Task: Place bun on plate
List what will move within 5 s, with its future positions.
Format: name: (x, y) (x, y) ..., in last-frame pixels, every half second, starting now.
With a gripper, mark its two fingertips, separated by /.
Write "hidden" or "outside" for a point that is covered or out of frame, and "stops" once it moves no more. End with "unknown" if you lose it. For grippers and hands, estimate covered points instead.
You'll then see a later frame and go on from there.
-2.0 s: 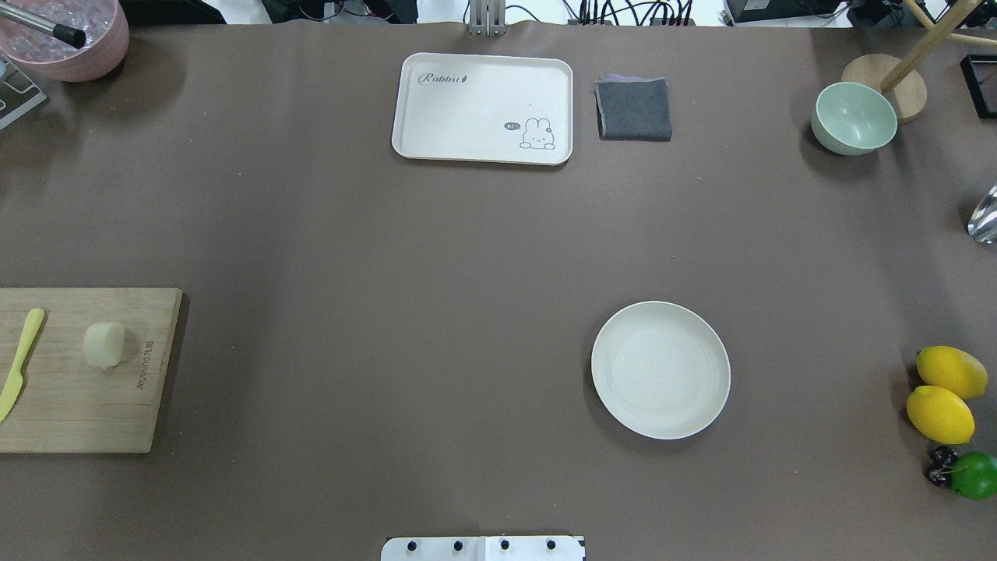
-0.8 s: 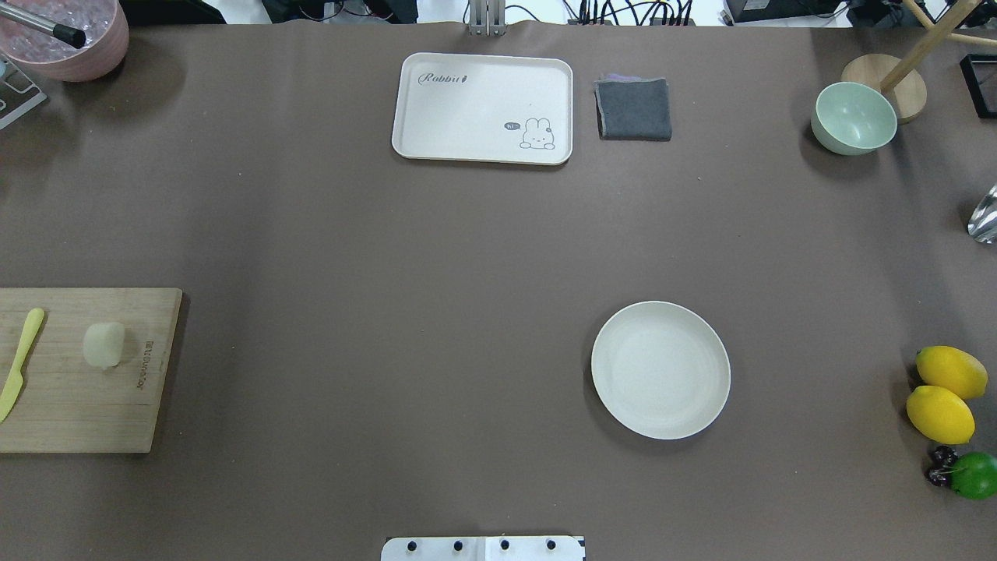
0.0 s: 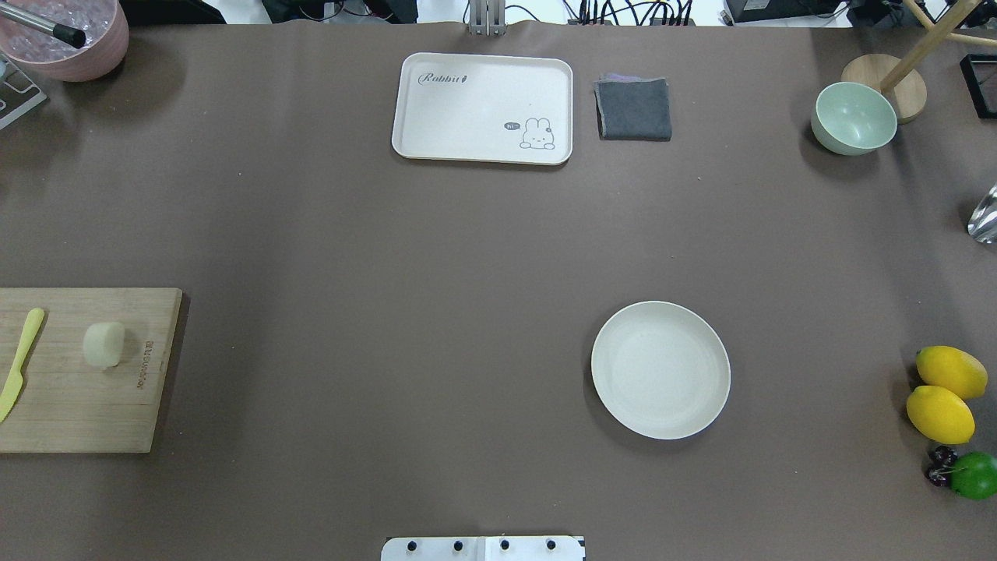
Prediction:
robot's left gripper: outside outside outside outside outside outside/(1, 237) outside/(32, 232) stops
robot's right gripper: outside outside outside outside (922, 228)/(969, 215) (788, 271)/(834, 267) (704, 331)/(736, 330) (703, 348)/(726, 346) (718, 333)/(740, 331) (702, 358)/(724, 355) (700, 368)/(711, 366)

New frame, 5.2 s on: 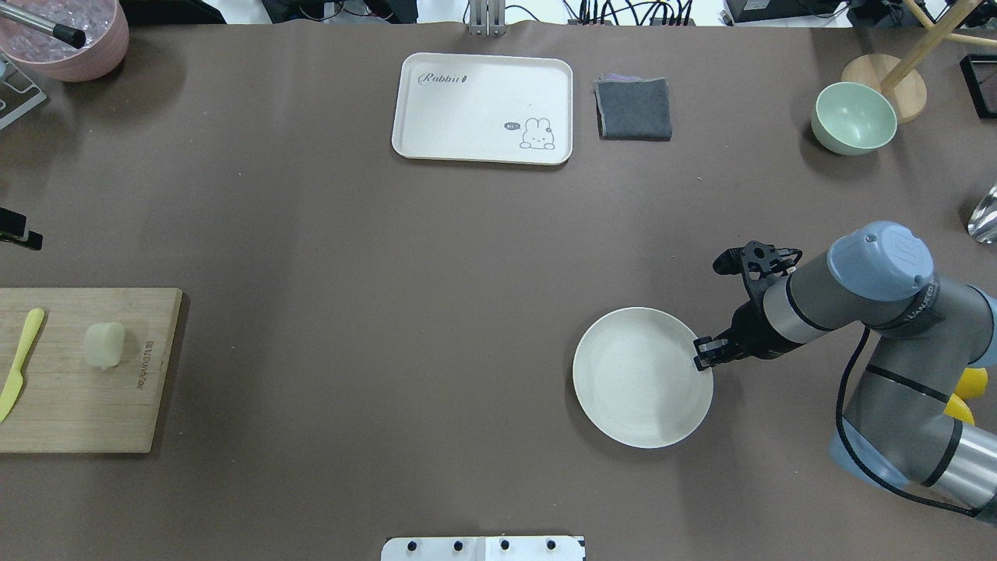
round white plate: (643, 377) (599, 356) (554, 335) (520, 318) (513, 315) stops
pale bun: (104, 344) (104, 344) (104, 344) (104, 344) (106, 344) (116, 339) (184, 308) (293, 293) (431, 304) hidden hidden
robot's left gripper: outside/(39, 244) (26, 290)/(83, 274) (60, 324)/(116, 310) (72, 345)/(124, 333) (88, 350)/(125, 342) (113, 344)/(120, 342) (170, 312)/(177, 310) (287, 286)/(292, 284) (428, 303)/(433, 301) (493, 316)/(498, 315) (499, 320)/(514, 315)
robot's right gripper: (698, 363)/(701, 362) (649, 329)/(652, 329) (597, 317)/(600, 317) (582, 313)/(584, 313) (574, 310)/(576, 310) (569, 291)/(596, 293) (666, 236)/(718, 242) (789, 237)/(838, 234) (868, 249)/(918, 241) (885, 254)/(935, 245) (884, 255)/(935, 245)

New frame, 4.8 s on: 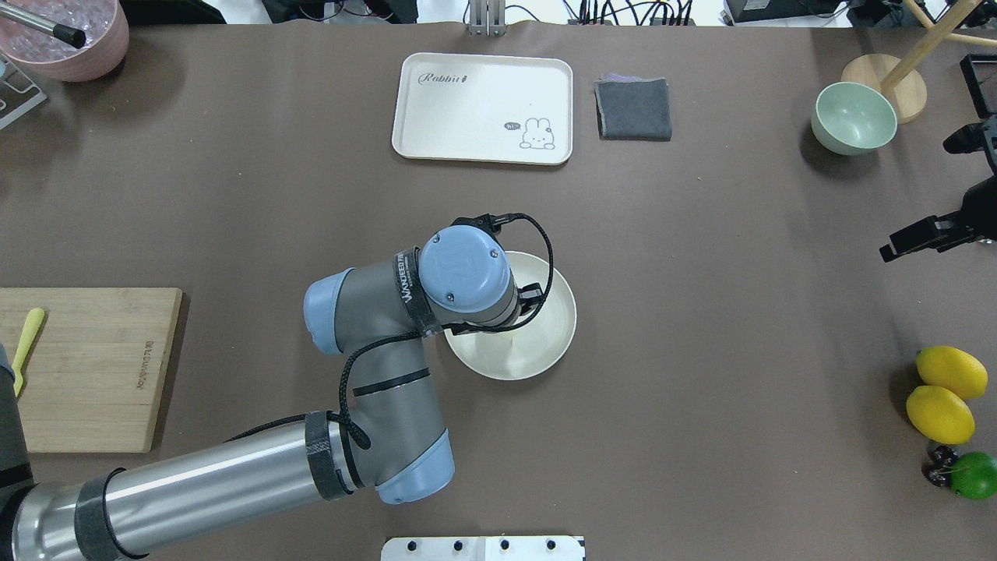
robot's left gripper: (500, 318)/(508, 315) (495, 322)/(518, 314) (477, 313)/(526, 296) (446, 293)/(502, 273) (271, 205)/(334, 201) (38, 133)/(104, 146) outside outside outside outside outside
robot's right gripper: (885, 255)/(936, 246) (880, 255)/(930, 245) (872, 252)/(921, 242) (879, 229)/(929, 219) (926, 210)/(977, 197) (966, 201)/outside outside outside outside outside outside

